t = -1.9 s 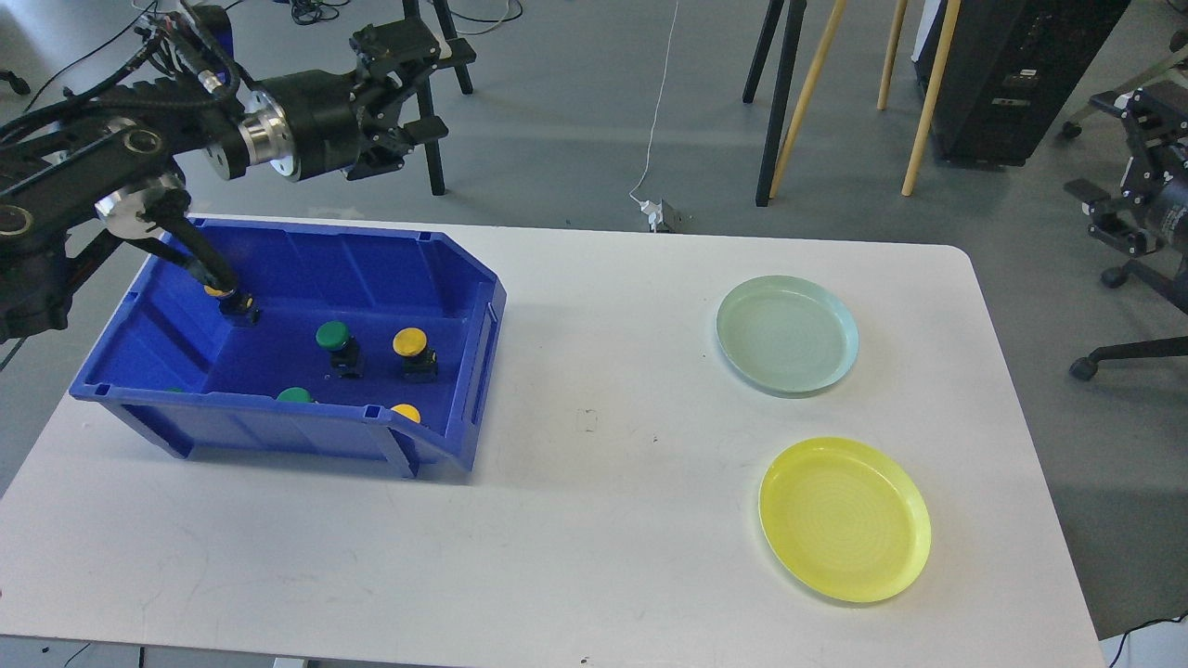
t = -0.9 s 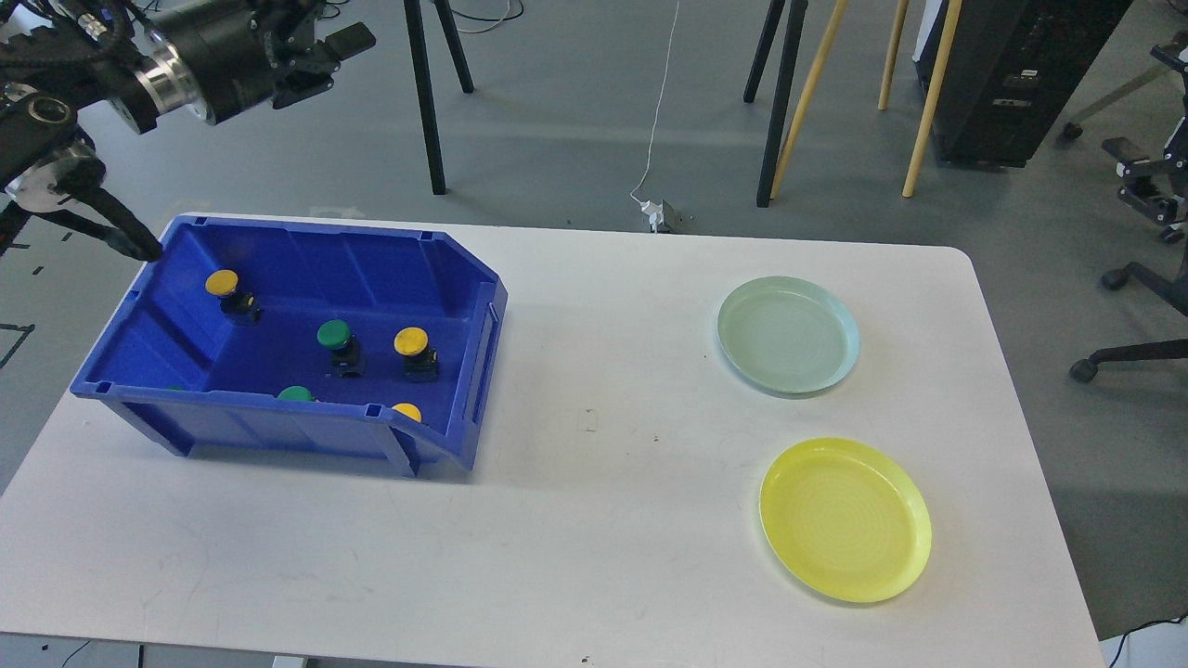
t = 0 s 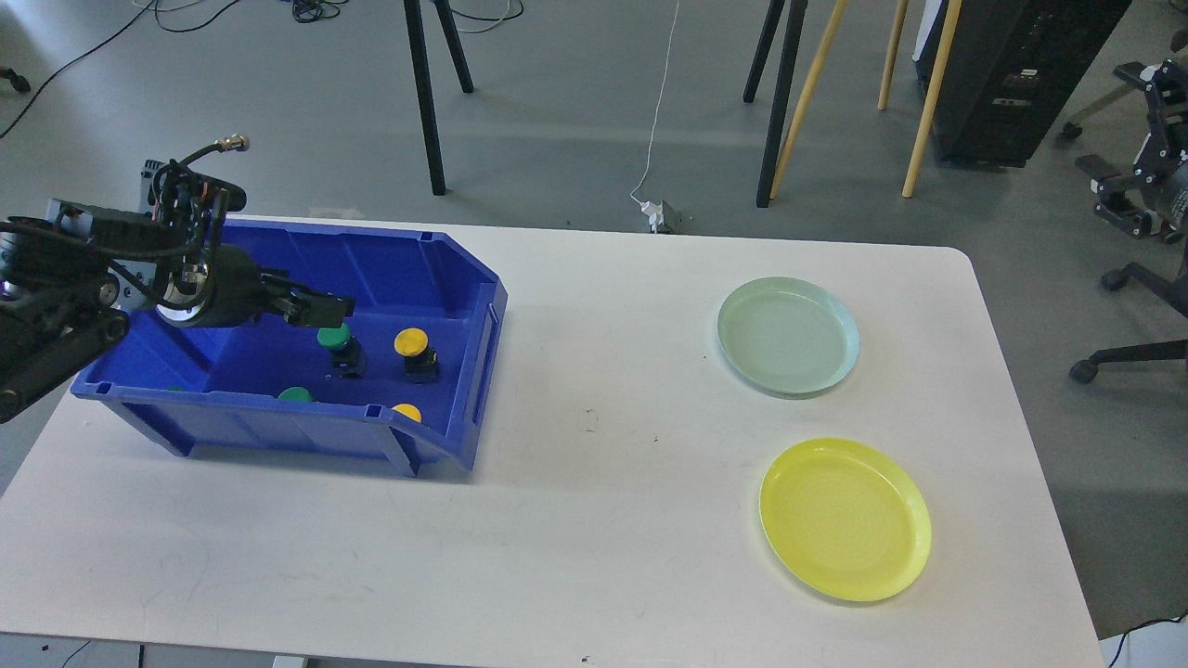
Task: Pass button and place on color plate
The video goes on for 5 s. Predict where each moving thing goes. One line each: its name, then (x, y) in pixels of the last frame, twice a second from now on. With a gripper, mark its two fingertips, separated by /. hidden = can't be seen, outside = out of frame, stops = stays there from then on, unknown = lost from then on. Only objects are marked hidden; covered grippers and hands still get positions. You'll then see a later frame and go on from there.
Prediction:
green push button: (340, 349) (340, 349) (340, 349) (338, 343) (303, 323) (394, 105) hidden hidden hidden hidden hidden
robot's left gripper: (345, 299)/(281, 275) (350, 343)/(287, 322) (367, 345)/(319, 328) (343, 339)/(326, 333) (293, 308)/(274, 303) (364, 92)/(348, 97) outside outside outside outside outside
robot's right gripper: (1130, 72)/(1091, 155) (1115, 88)/(1080, 169) (1114, 93)/(1081, 174) (1113, 95)/(1079, 175) (1103, 96)/(1070, 176) (1044, 24)/(999, 107) outside/(818, 49) outside/(724, 48) outside/(690, 13) outside outside

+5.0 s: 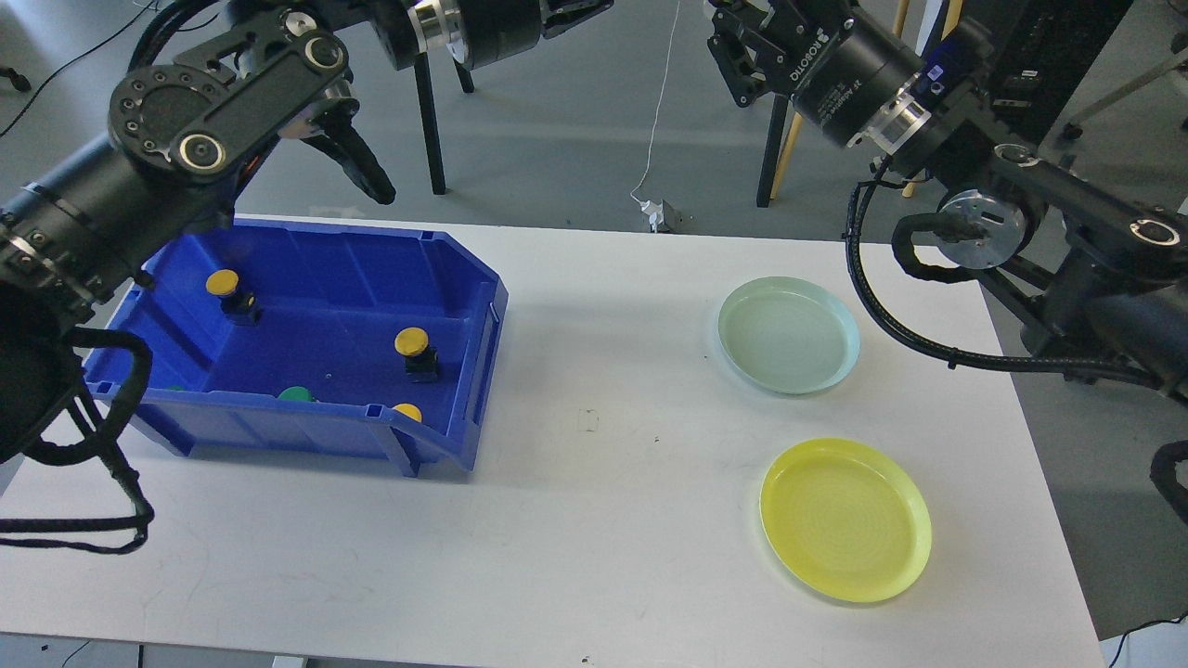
green push button: hidden hidden (783, 125) (811, 295) (778, 321) (758, 323) stops
robot's left gripper: outside outside/(607, 12) outside outside outside (358, 46)/(309, 82) (341, 277)/(277, 248) (412, 341)/(357, 306) (434, 352)/(382, 320) (423, 357)/(374, 328) (413, 347)/(391, 334)
robot's right gripper: outside outside (797, 73)/(794, 83) (841, 294)/(842, 310) (829, 272)/(833, 321) (935, 191)/(923, 250) (1116, 99)/(1090, 170) (1116, 177)/(1102, 243) (1106, 184)/(1093, 249) stops

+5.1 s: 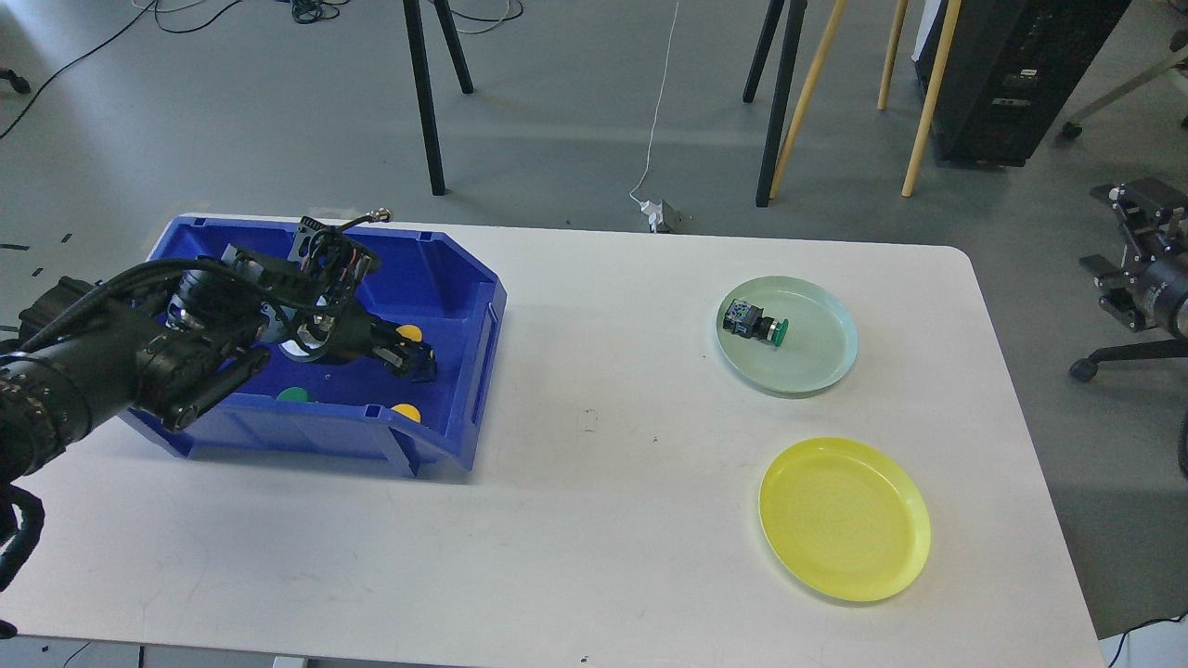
yellow push button: (414, 353) (354, 323) (445, 7) hidden hidden hidden hidden hidden (810, 37) (850, 274) (860, 466)
robot's left gripper: (413, 348)/(391, 334) (352, 320)/(329, 308) outside outside outside outside outside outside outside outside outside
robot's right gripper: (1105, 192)/(1092, 256) (1083, 189)/(1070, 252) (1010, 80)/(985, 149) outside/(767, 27) outside/(674, 8) outside/(647, 1) outside outside (826, 25)/(816, 44) (864, 390)/(864, 406) (874, 469)/(878, 520)

